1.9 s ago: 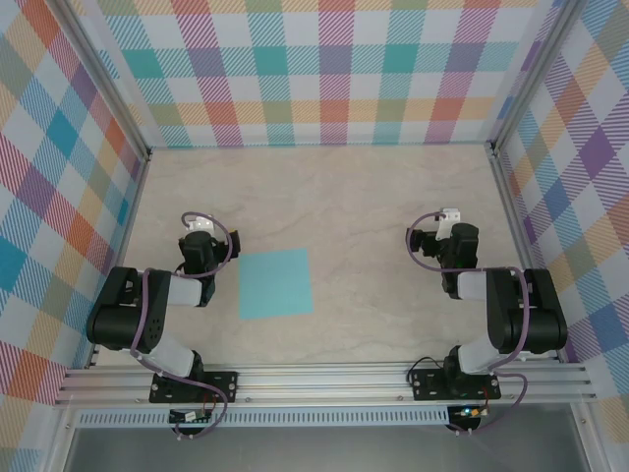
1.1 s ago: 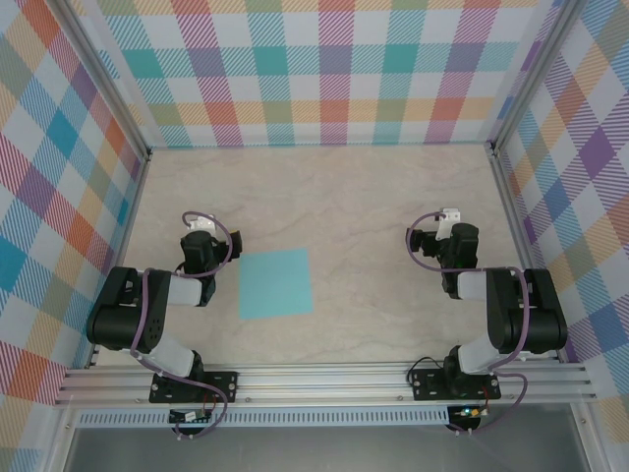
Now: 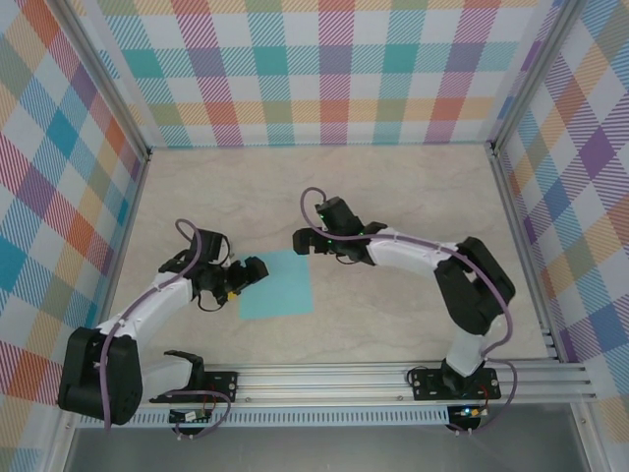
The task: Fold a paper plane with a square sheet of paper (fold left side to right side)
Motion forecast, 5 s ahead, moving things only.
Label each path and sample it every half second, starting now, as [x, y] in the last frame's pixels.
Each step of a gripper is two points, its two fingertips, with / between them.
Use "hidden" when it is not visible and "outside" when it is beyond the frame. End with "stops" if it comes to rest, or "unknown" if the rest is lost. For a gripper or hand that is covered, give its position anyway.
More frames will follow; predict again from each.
light blue paper sheet: [275, 283] [275, 283] [275, 283] [272, 280] [268, 285] [294, 267] [319, 249] [345, 231] [344, 231] [329, 253] [325, 259]
robot's left gripper: [241, 291]/[265, 275] [249, 303]/[271, 290] [250, 303]/[271, 291] [251, 302]/[272, 291] [244, 292]/[266, 282] [247, 264]/[270, 252] [276, 217]/[290, 211] [312, 218]/[320, 219] [317, 219]/[317, 219] [304, 241]/[304, 241] [295, 250]/[295, 250]
robot's right gripper: [300, 241]/[331, 238] [278, 251]/[309, 248] [275, 260]/[306, 256] [271, 269]/[294, 267] [275, 283]/[282, 282] [321, 247]/[326, 248] [357, 224]/[360, 222] [357, 232]/[359, 230] [357, 237]/[368, 234] [374, 242]/[403, 245] [356, 259]/[361, 262]

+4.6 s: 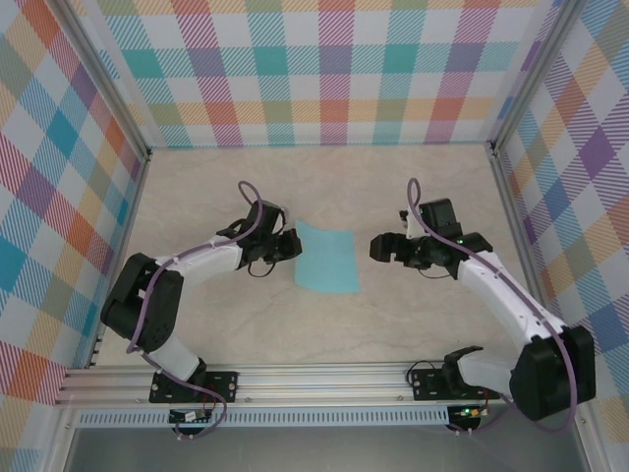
light blue paper sheet: [325, 259] [325, 259] [324, 259] [327, 260] [331, 260] [331, 260] [332, 260] [334, 260] stops
robot's left gripper: [300, 249]/[300, 249] [296, 250]/[296, 250] [297, 251]/[297, 251] [306, 248]/[314, 245] [318, 251]/[330, 246] [323, 254]/[333, 249] [327, 251]/[330, 249] [326, 251]/[330, 249] [307, 254]/[322, 248] [318, 261]/[332, 256] [321, 265]/[334, 260]
robot's right gripper: [372, 250]/[395, 255] [351, 259]/[355, 261] [345, 258]/[350, 260] [345, 258]/[350, 260] [345, 258]/[350, 260] [346, 253]/[351, 256] [336, 244]/[341, 248] [335, 250]/[335, 250] [347, 253]/[347, 253] [349, 255]/[350, 255] [346, 253]/[354, 256]

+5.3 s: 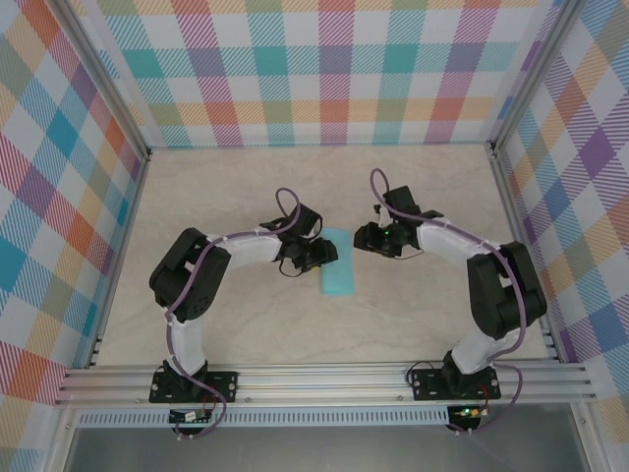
robot's left gripper: [321, 265]/[334, 260] [321, 265]/[334, 260] [321, 265]/[334, 260] [321, 265]/[334, 260] [321, 265]/[334, 260] [321, 265]/[334, 260] [321, 265]/[334, 260] [321, 265]/[334, 260] [321, 265]/[334, 260] [310, 253]/[327, 248] [334, 261]/[340, 259]
robot's right gripper: [356, 245]/[369, 249] [368, 268]/[382, 271] [362, 265]/[367, 267] [356, 264]/[358, 265] [351, 268]/[352, 269] [352, 270]/[353, 271] [356, 264]/[357, 265] [350, 271]/[351, 271] stops

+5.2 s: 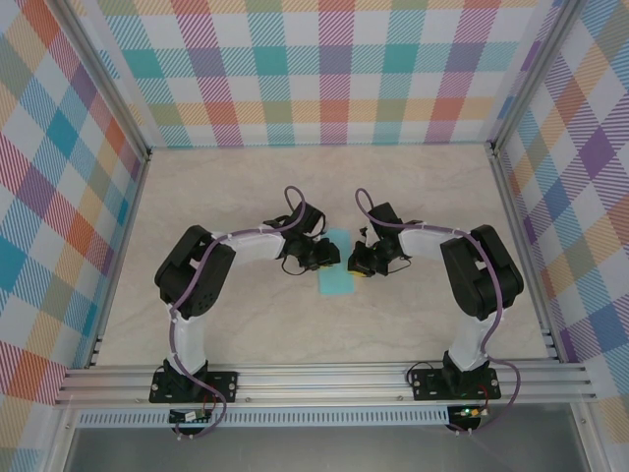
robot's left gripper: [332, 264]/[338, 262] [326, 265]/[332, 263] [304, 256]/[310, 254] [329, 255]/[334, 253] [324, 252]/[329, 251] [324, 246]/[329, 244] [327, 232]/[332, 230] [322, 228]/[326, 227] [335, 231]/[337, 230] [334, 239]/[337, 238] [334, 239]/[337, 238]
robot's right gripper: [349, 272]/[350, 272] [349, 272]/[351, 273] [349, 272]/[351, 273] [349, 272]/[350, 273] [349, 272]/[351, 273] [349, 272]/[350, 273] [347, 271]/[348, 271] [347, 271]/[348, 271] [347, 271]/[348, 271] [349, 270]/[351, 270] [348, 253]/[349, 254]

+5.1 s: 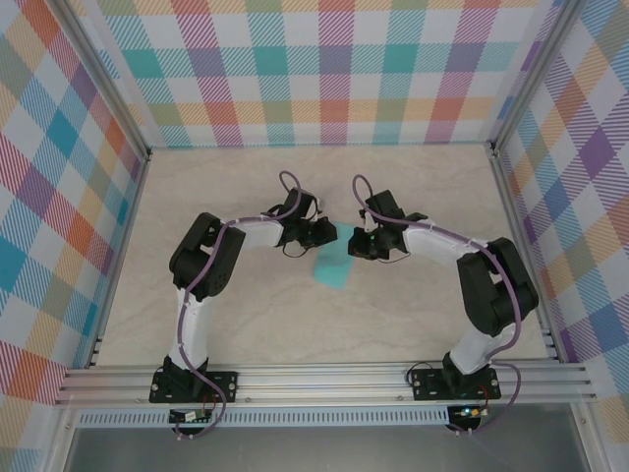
robot's left gripper: [335, 239]/[337, 238] [335, 239]/[337, 238] [334, 238]/[336, 238] [338, 230]/[340, 229] [334, 227]/[336, 226] [332, 215]/[335, 214] [315, 217]/[319, 215] [331, 249]/[334, 248] [331, 249]/[334, 248] [330, 250]/[333, 249] [321, 267]/[324, 267]
robot's right gripper: [350, 252]/[352, 252] [342, 256]/[344, 256] [343, 265]/[344, 265] [343, 265]/[345, 265] [344, 265]/[345, 266] [344, 265]/[345, 266] [343, 265]/[345, 266] [343, 265]/[345, 265] [350, 234]/[351, 234] [336, 237]/[337, 237] [338, 240]/[339, 240]

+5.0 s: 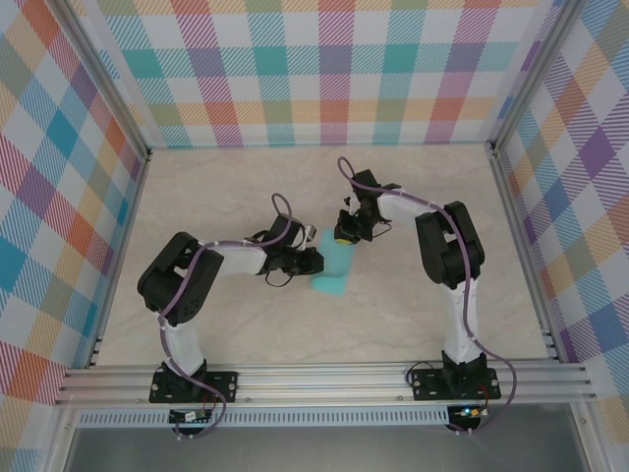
robot's left gripper: [321, 268]/[324, 268] [313, 288]/[315, 288] [300, 292]/[304, 292] [318, 258]/[322, 257] [320, 257]/[324, 256] [305, 250]/[316, 247] [303, 268]/[321, 274] [326, 284]/[344, 302] [331, 277]/[348, 295] [335, 285]/[337, 287] [333, 281]/[333, 281]
robot's right gripper: [338, 240]/[339, 240] [337, 242]/[338, 243] [333, 235]/[341, 237] [348, 239]/[373, 243] [344, 257]/[363, 266] [339, 254]/[352, 263] [337, 252]/[345, 258] [337, 248]/[342, 252] [338, 249]/[342, 253] [339, 244]/[346, 249] [358, 231]/[370, 238]

